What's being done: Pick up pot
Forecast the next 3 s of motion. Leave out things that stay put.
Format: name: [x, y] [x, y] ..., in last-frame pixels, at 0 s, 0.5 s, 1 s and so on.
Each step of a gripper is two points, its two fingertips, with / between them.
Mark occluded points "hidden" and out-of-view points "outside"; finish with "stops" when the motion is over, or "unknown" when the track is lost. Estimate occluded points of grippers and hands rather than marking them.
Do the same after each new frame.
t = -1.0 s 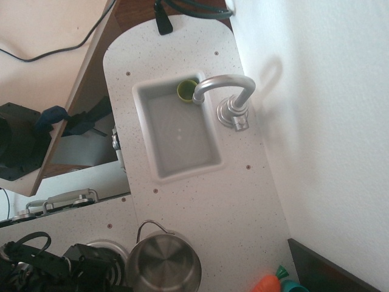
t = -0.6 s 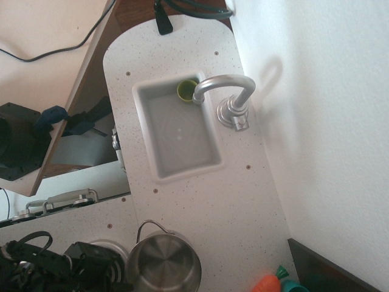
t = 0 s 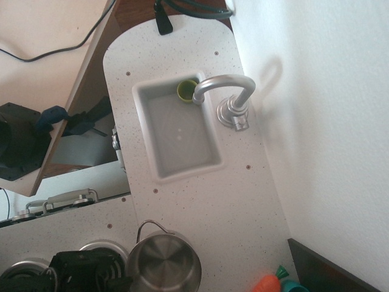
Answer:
steel pot: [164, 268] [164, 268] [164, 268] [158, 258] [152, 248] [148, 246] [136, 263]
black robot gripper: [132, 280]/[124, 287] [137, 268]/[127, 278] [143, 253]/[129, 265] [142, 240]/[133, 249] [139, 242]/[130, 245] [136, 244]/[127, 246] [117, 264]/[108, 266]

